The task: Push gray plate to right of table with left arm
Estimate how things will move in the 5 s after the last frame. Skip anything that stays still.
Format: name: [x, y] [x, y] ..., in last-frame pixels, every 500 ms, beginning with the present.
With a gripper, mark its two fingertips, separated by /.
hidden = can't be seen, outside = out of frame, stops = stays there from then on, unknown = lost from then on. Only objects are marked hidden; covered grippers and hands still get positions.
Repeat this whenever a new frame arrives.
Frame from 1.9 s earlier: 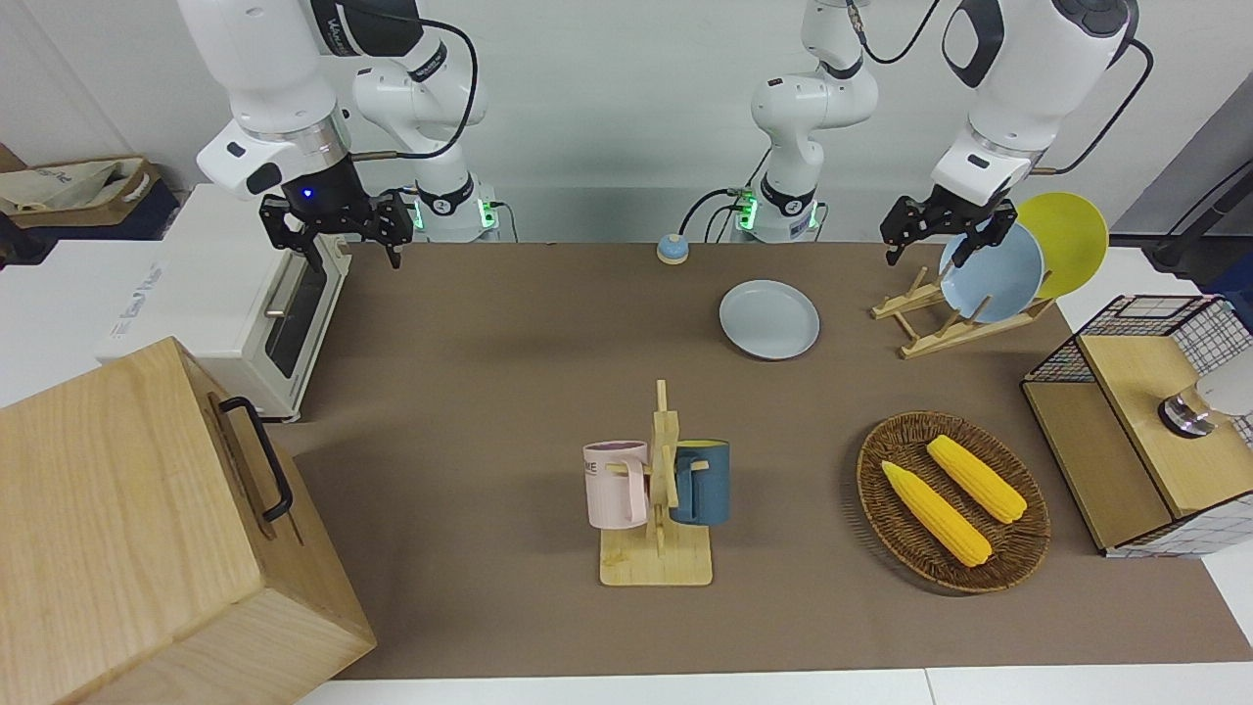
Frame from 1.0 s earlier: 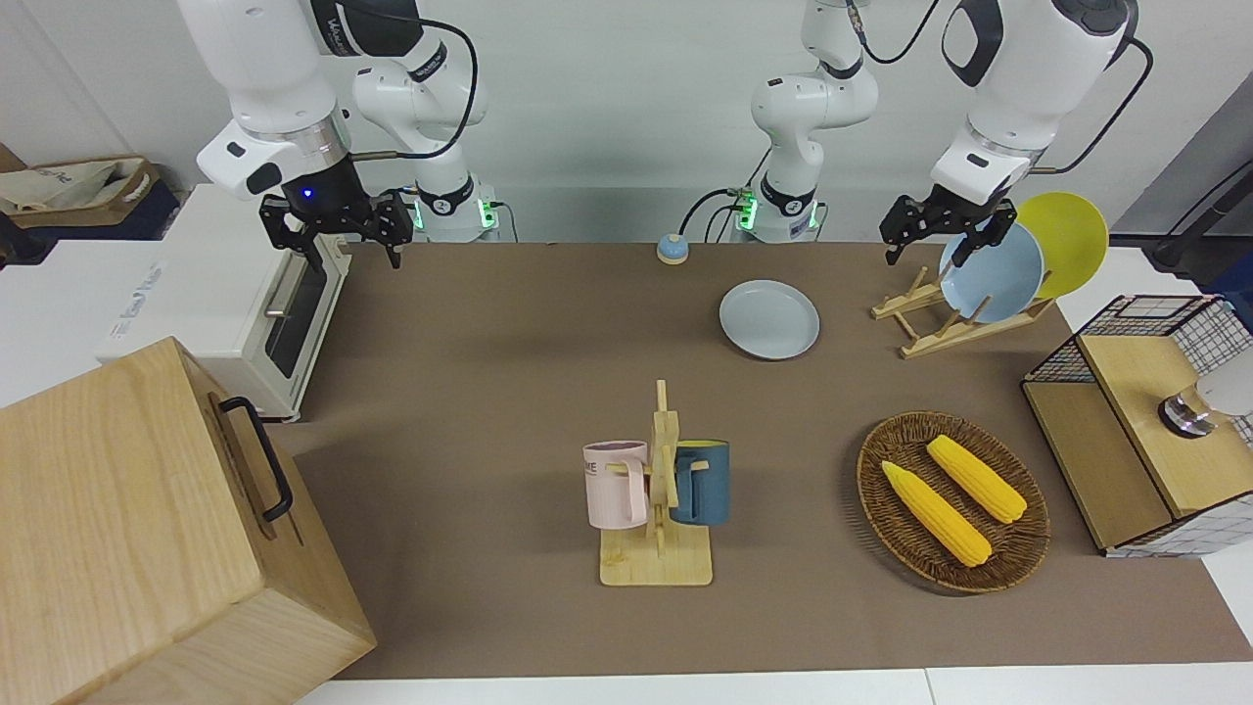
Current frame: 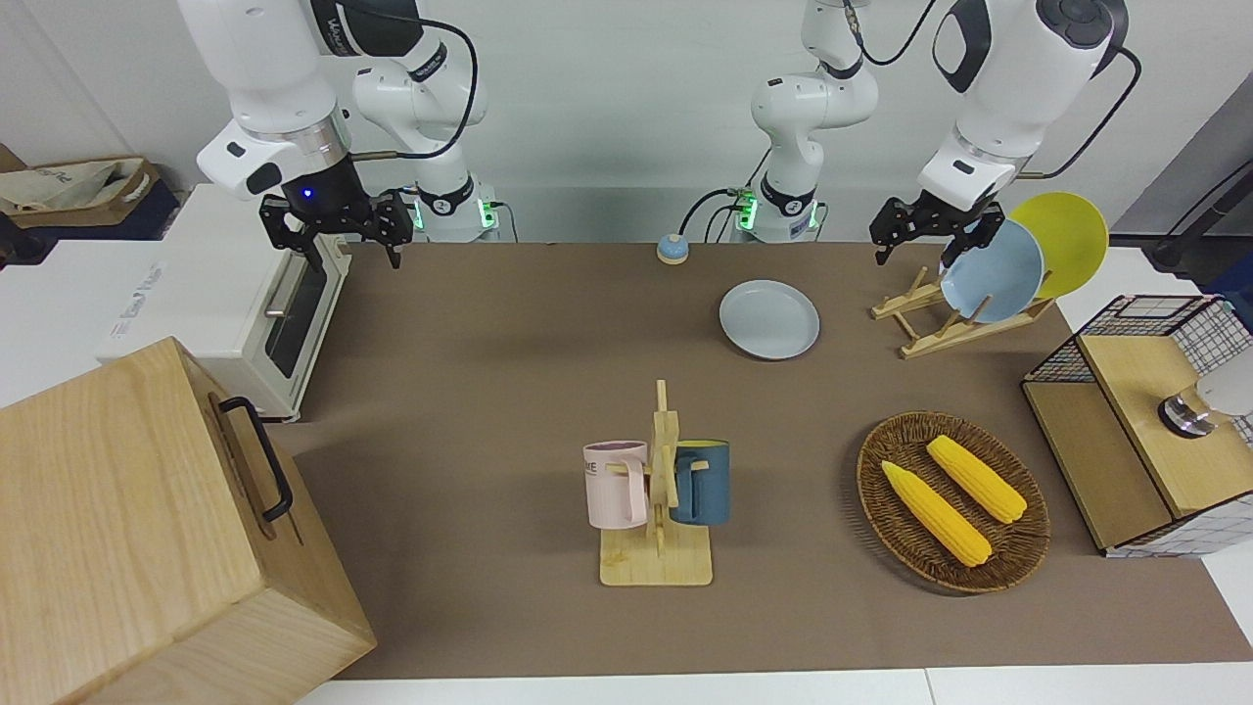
robot's left gripper: [880, 262]/[941, 263] [866, 263]/[924, 264] [855, 276]/[911, 277] [841, 291]/[893, 292] [833, 299]/[884, 297] [822, 307]/[871, 305] [816, 313]/[863, 311] [803, 325]/[848, 323] [797, 329]/[841, 328] [803, 333]/[829, 332] [814, 334]/[818, 333]

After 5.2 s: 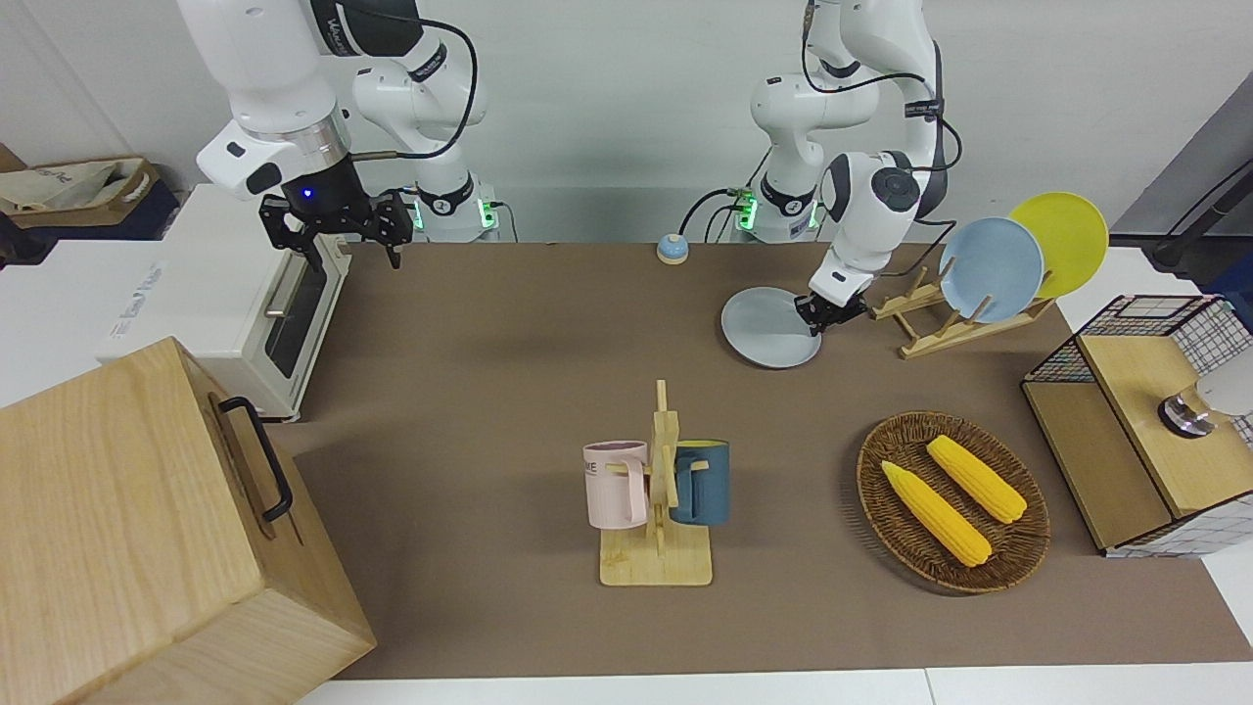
gray plate: [771, 327] [754, 336] [726, 343] [677, 343] [642, 341] [596, 337] [556, 335] [521, 335] [506, 337] stops
robot's left gripper: [814, 333]/[815, 333] [798, 336]/[799, 336] [769, 342]/[769, 342] [720, 340]/[721, 340] [684, 338]/[685, 338] [641, 333]/[642, 333] [600, 328]/[601, 328] [565, 327]/[566, 326] [552, 329]/[553, 329] [544, 332]/[563, 328] [530, 331]/[576, 322]

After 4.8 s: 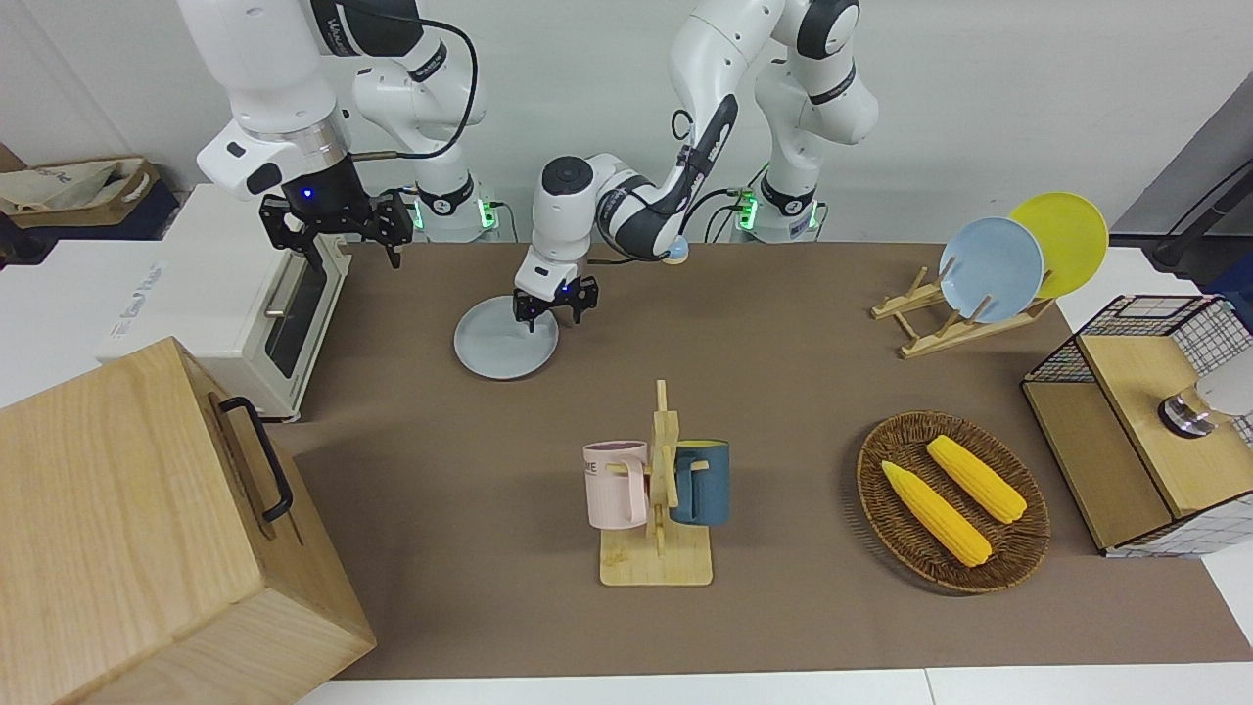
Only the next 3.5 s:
robot's left gripper: [532, 331]/[573, 323] [538, 333]/[584, 324] [586, 342]/[634, 334] [655, 334]/[706, 328] [721, 318]/[775, 315] [799, 303]/[854, 304] [866, 281]/[924, 279] [891, 267]/[952, 265]

